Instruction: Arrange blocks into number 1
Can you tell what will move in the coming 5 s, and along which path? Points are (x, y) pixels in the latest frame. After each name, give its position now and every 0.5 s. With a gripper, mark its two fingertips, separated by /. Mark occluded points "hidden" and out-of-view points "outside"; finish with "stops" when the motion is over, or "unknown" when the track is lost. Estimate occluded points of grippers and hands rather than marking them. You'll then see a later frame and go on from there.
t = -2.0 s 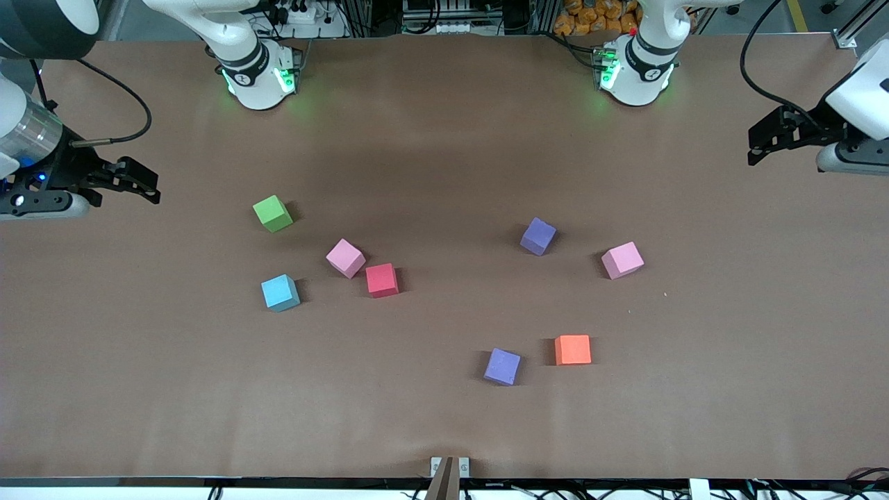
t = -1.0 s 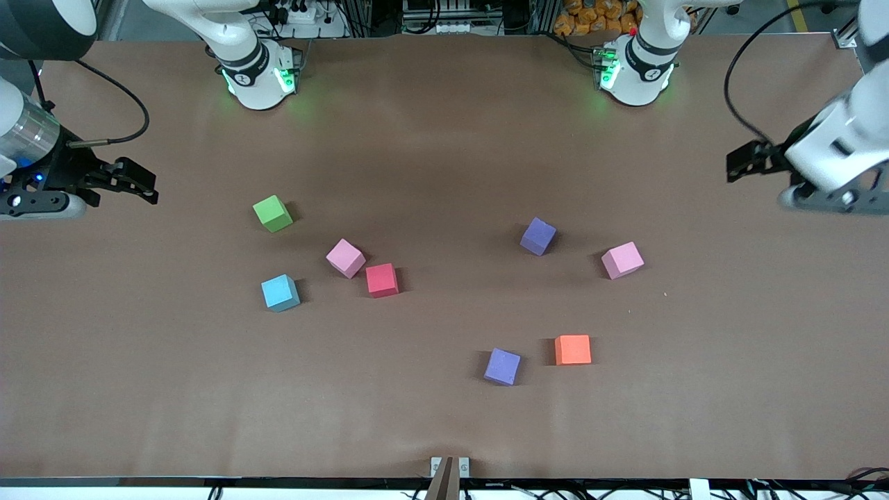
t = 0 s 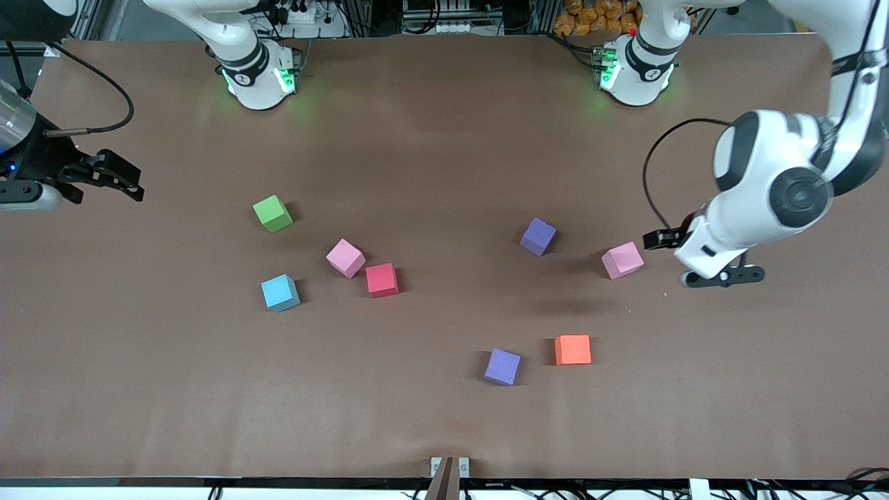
pink block: (622, 260) (622, 260) (622, 260) (622, 260) (622, 260) (622, 260) (622, 260) (620, 260) hidden (501, 178) (462, 141)
robot's left gripper: (651, 246)/(695, 241) (627, 261)/(665, 252) (615, 273)/(650, 260) (603, 271)/(637, 258) (606, 270)/(641, 257) (611, 267)/(646, 255) (608, 262)/(642, 252) (608, 265)/(633, 259) (567, 239)/(593, 235) (483, 183)/(507, 178) (439, 140)/(461, 137)
robot's right gripper: (82, 198)/(138, 196) (59, 186)/(118, 185) (64, 183)/(123, 181) stops

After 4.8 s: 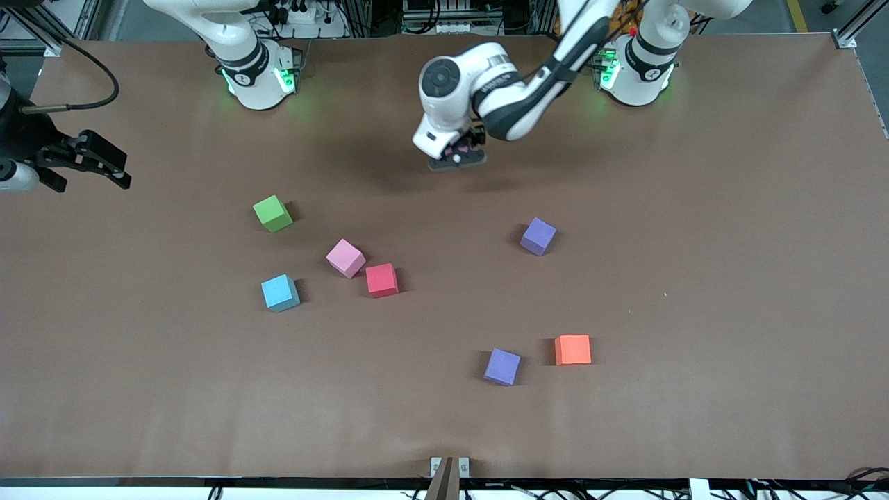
pink block: (465, 143) (456, 137) (448, 131) (447, 129) hidden (447, 129) stops
robot's left gripper: (446, 152)/(469, 148) (438, 132)/(460, 130) (431, 125)/(463, 122) (428, 145)/(462, 140) (474, 201)/(509, 187) (507, 229)/(540, 212) (523, 248)/(552, 226) (531, 239)/(557, 214) (530, 245)/(552, 218) (529, 247)/(550, 220) (532, 244)/(546, 227)

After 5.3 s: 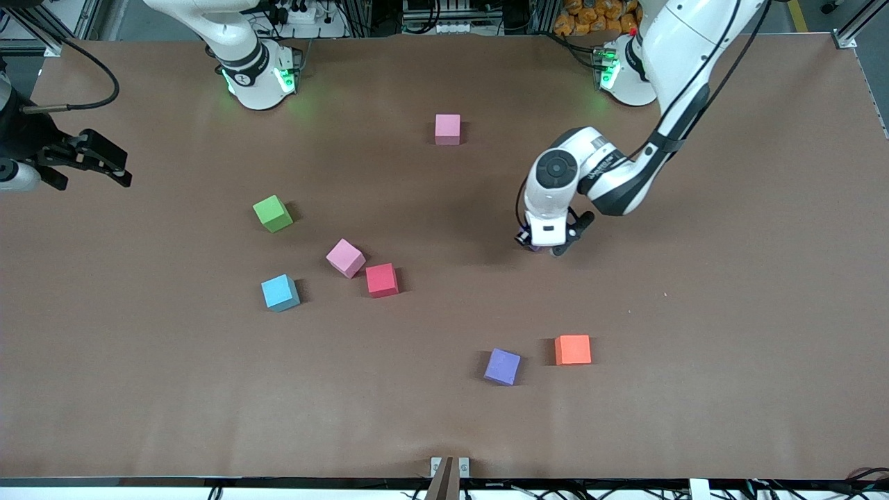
purple block: (535, 235) (492, 210) (454, 177) (450, 166) (447, 155) (447, 151) (447, 151) (447, 149) hidden (447, 149) (447, 149)
robot's left gripper: (528, 242)/(542, 226) (479, 215)/(496, 203) (440, 177)/(460, 172) (435, 160)/(455, 158) (436, 155)/(456, 153) (436, 152)/(456, 150) (436, 151)/(456, 150) (426, 146)/(458, 144) (433, 171)/(467, 164) (483, 236)/(516, 218) (557, 294)/(580, 264)

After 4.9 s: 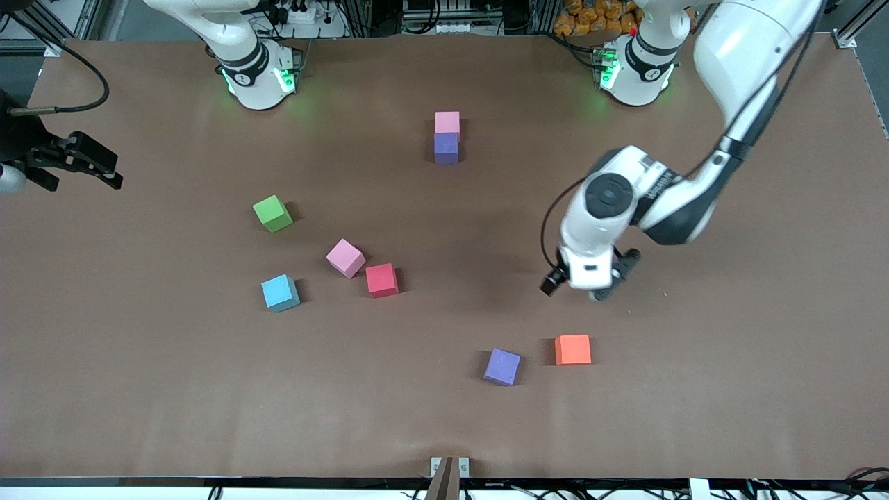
robot's left gripper: (549, 286)/(574, 258) (566, 315)/(580, 280) (569, 339)/(580, 304) (562, 345)/(583, 314) (552, 341)/(584, 320) (547, 346)/(585, 337) (548, 351)/(588, 346) (555, 343)/(594, 344) (556, 346)/(596, 348) stops

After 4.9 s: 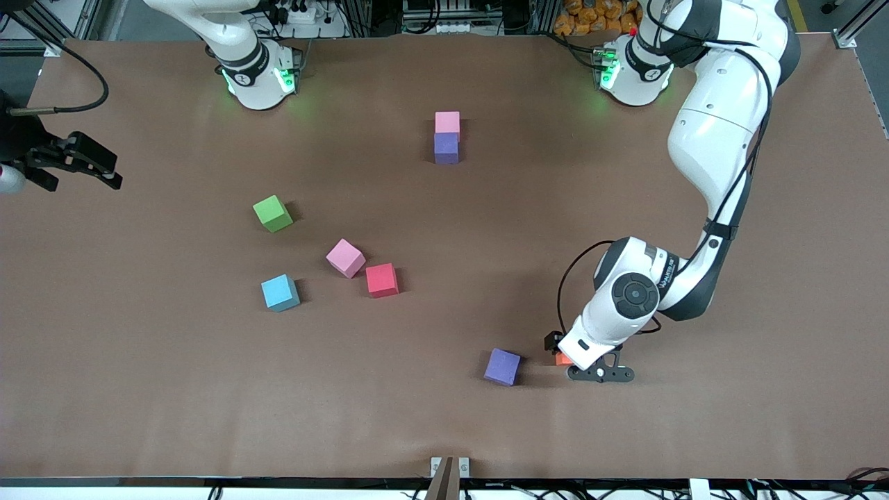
orange block: (572, 350) (572, 350) (574, 347) hidden hidden (501, 242) (478, 220) (453, 191) (449, 183) (448, 178) (447, 172)
robot's left gripper: (555, 352)/(594, 353) (557, 351)/(592, 352) (561, 349)/(587, 350) (559, 334)/(585, 334) (533, 309)/(558, 307) (515, 268)/(539, 266) (461, 219)/(485, 216) (438, 188)/(460, 185) (437, 182)/(459, 179) (434, 176)/(456, 174) (435, 170)/(456, 169)
robot's right gripper: (58, 185)/(118, 184) (58, 185)/(117, 184) (62, 190)/(119, 190) (144, 210)/(198, 201) (249, 245)/(292, 231) (315, 248)/(350, 229) (323, 252)/(355, 231) (322, 260)/(352, 238) (324, 265)/(353, 243) (331, 268)/(356, 249) (339, 264)/(357, 250)

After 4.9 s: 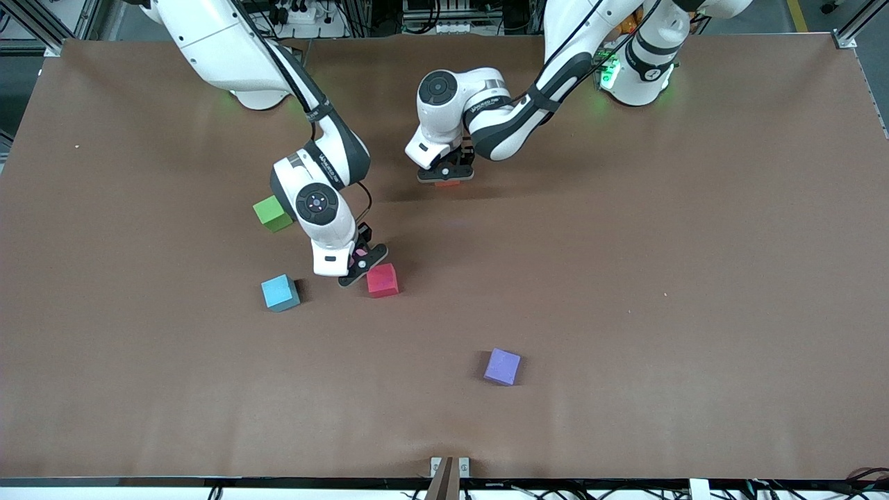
pink block: (350, 256) (342, 256) (329, 257) (328, 257) (332, 255) (348, 250) (368, 241) (409, 217) (427, 212) (436, 209) (440, 207)
robot's left gripper: (435, 171)/(456, 169) (435, 168)/(457, 167) (432, 162)/(463, 161) (428, 164)/(462, 161) (449, 202)/(487, 194) (512, 254)/(553, 243) (606, 285)/(650, 273) (683, 288)/(729, 274) (698, 264)/(746, 255) (711, 237)/(764, 229) (726, 209)/(782, 206)
robot's right gripper: (340, 265)/(357, 250) (323, 258)/(342, 244) (313, 261)/(334, 247) (313, 261)/(334, 247) (313, 261)/(334, 247) (318, 257)/(341, 246) (352, 240)/(375, 231) (393, 218)/(417, 212) (416, 212)/(439, 210) (424, 208)/(446, 207) (429, 204)/(451, 204)

